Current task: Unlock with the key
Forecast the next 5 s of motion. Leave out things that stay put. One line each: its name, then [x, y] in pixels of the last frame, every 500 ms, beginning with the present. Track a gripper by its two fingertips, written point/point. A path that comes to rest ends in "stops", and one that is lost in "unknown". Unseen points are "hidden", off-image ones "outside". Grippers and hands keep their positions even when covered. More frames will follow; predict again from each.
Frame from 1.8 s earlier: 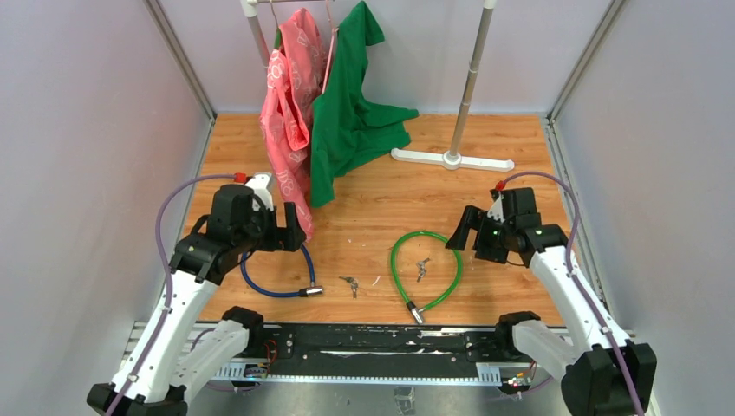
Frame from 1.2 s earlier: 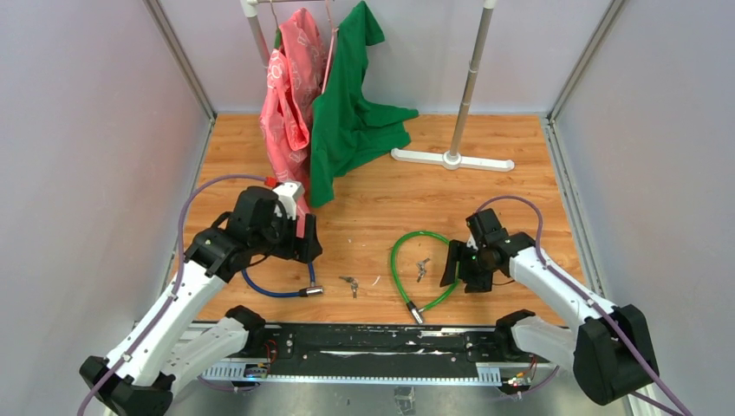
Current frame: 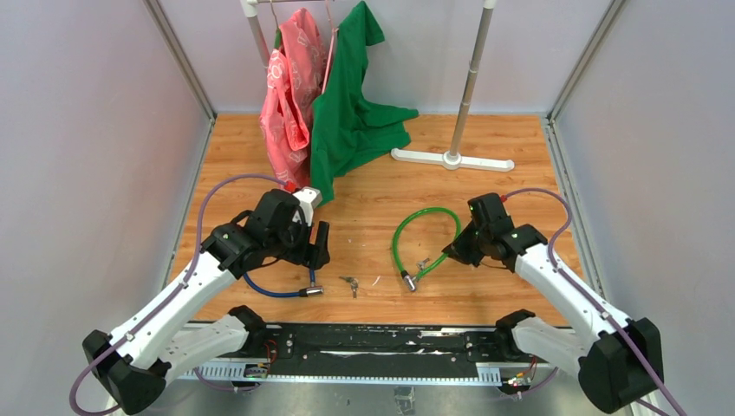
green cable lock: [426, 246] [423, 232] [422, 221] stops
robot's left gripper: [305, 250]/[329, 259] [304, 250]/[329, 259] [304, 249]/[329, 258] [303, 249]/[329, 258] [314, 256]/[340, 266] [361, 266]/[388, 278] [401, 278]/[427, 286] [416, 274]/[438, 278] [416, 266]/[431, 268] [422, 265]/[423, 266] [420, 268]/[420, 268]
robot's right gripper: [445, 252]/[447, 253] [439, 243]/[440, 245] [435, 232]/[439, 237] [430, 224]/[452, 245] [445, 235]/[471, 252] [449, 247]/[476, 264] [458, 252]/[485, 269] [460, 254]/[487, 271] stops

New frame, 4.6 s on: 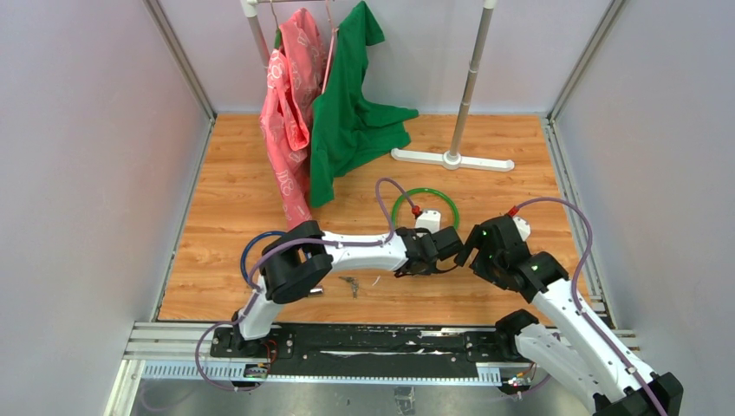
robot's left gripper: [422, 265]/[423, 265] [421, 267]/[421, 267] [423, 258]/[424, 258] [420, 256]/[421, 256] [419, 258]/[420, 258] [418, 258]/[419, 258] [419, 257]/[419, 257] [419, 258]/[419, 258] [419, 258]/[419, 258] [395, 257]/[417, 274] [374, 240]/[400, 264]
robot's right gripper: [458, 258]/[485, 273] [455, 258]/[482, 270] [436, 261]/[457, 266] [433, 259]/[441, 262] [431, 252]/[435, 255] [429, 252]/[434, 255] [427, 251]/[434, 256] [428, 251]/[431, 253] [429, 252]/[429, 252] [431, 259]/[431, 259] [437, 257]/[437, 257]

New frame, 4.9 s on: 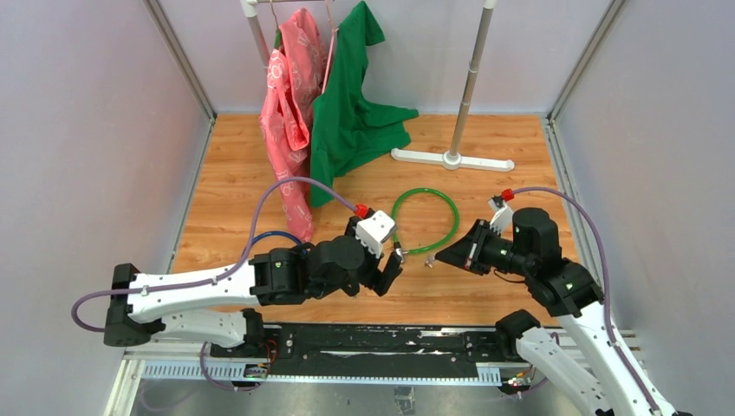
robot's left gripper: [377, 245]/[402, 268] [360, 221]/[391, 249] [384, 244]/[399, 282] [408, 249]/[417, 282] [421, 251]/[428, 276] [420, 256]/[424, 275] [423, 258]/[426, 269] [425, 262]/[426, 270] [423, 258]/[427, 272] [425, 266]/[425, 267] [426, 258]/[426, 258]
robot's right gripper: [437, 256]/[437, 256] [440, 261]/[440, 261] [437, 262]/[437, 262] [433, 264]/[433, 264] [432, 265]/[432, 265] [430, 261]/[430, 261] [428, 261]/[428, 261] [429, 263]/[429, 263] [429, 264]/[429, 264] [428, 264]/[428, 264] [431, 245]/[436, 277]

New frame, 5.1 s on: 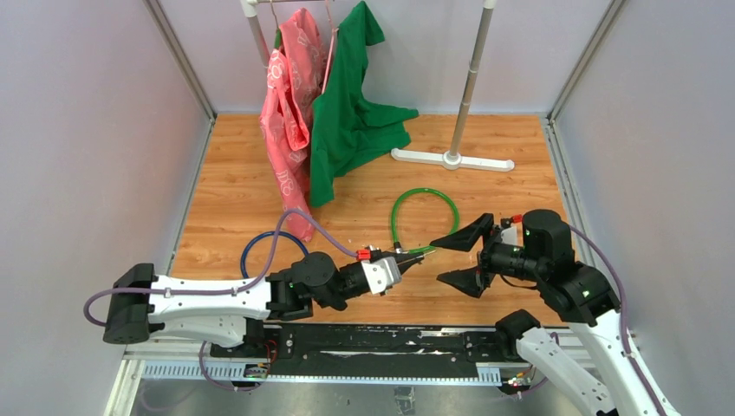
small metal keys on a ring: [426, 255] [398, 261] [367, 271] [360, 276] [357, 282] [355, 284] [355, 284] [355, 284] [355, 284] [356, 282] [360, 276]
robot's left gripper: [424, 257]/[424, 257] [397, 260]/[397, 260] [365, 271]/[365, 271] [356, 278]/[356, 278] [355, 282]/[355, 282] [353, 284]/[353, 284] [353, 284]/[353, 284] [352, 285]/[352, 285] [352, 285]/[352, 285] [353, 285]/[353, 285] [355, 276]/[355, 276]
robot's right gripper: [431, 243]/[437, 275] [439, 231]/[460, 250] [431, 240]/[460, 244] [419, 239]/[450, 233] [409, 245]/[439, 237] [393, 248]/[419, 241] [389, 249]/[404, 244] [394, 250]/[403, 247] [397, 251]/[402, 250] [398, 237]/[404, 238] [392, 227]/[397, 229]

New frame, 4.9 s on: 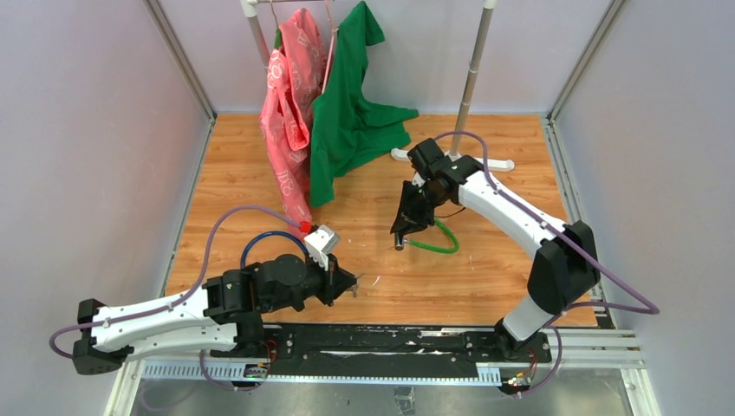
green cable lock: [427, 228] [420, 233] [450, 247] [460, 241] [460, 233] [460, 230] [459, 231] stops
small metal keys on a ring: [358, 278] [364, 269] [396, 261] [417, 260] [427, 248] [434, 240] stops
robot's left gripper: [356, 278]/[356, 278] [362, 267]/[362, 267] [396, 257]/[396, 257] [418, 254]/[418, 254] [428, 243]/[428, 243] [434, 233]/[434, 233] stops
robot's right gripper: [393, 232]/[399, 234] [393, 220]/[398, 224] [435, 230]/[438, 235] [454, 214]/[455, 220] [454, 205]/[454, 210] [457, 201]/[457, 207] [455, 203]/[455, 209] stops

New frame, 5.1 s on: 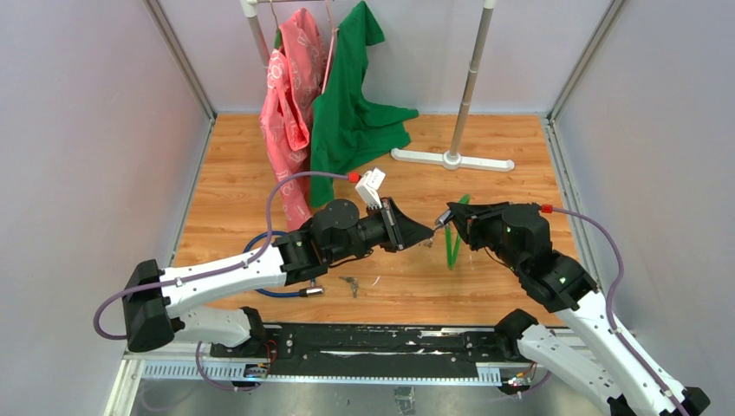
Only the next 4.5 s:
green cable lock: [454, 231] [452, 231] [451, 231] [450, 231] [448, 230] [448, 230] [448, 230] [450, 232] [455, 243] [461, 262]
small metal keys on a ring: [432, 237] [430, 237] [428, 236] [425, 235] [426, 236] [427, 236] [427, 236] [424, 236] [416, 239] [407, 247]
robot's left gripper: [431, 230]/[431, 230] [430, 230]/[430, 230] [429, 229]/[429, 229] [425, 228]/[425, 228] [425, 229]/[425, 229] [427, 230]/[427, 230] [426, 229]/[426, 229] [423, 230]/[423, 230] [417, 230]/[417, 230] [404, 243]/[404, 243]
robot's right gripper: [450, 205]/[450, 210] [448, 205]/[448, 211] [447, 204]/[447, 210] [446, 204]/[446, 210] [444, 204]/[444, 210] [444, 204]/[444, 210] [444, 204]/[444, 210] [444, 204]/[444, 210] [447, 208]/[447, 214] [445, 231]/[446, 237]

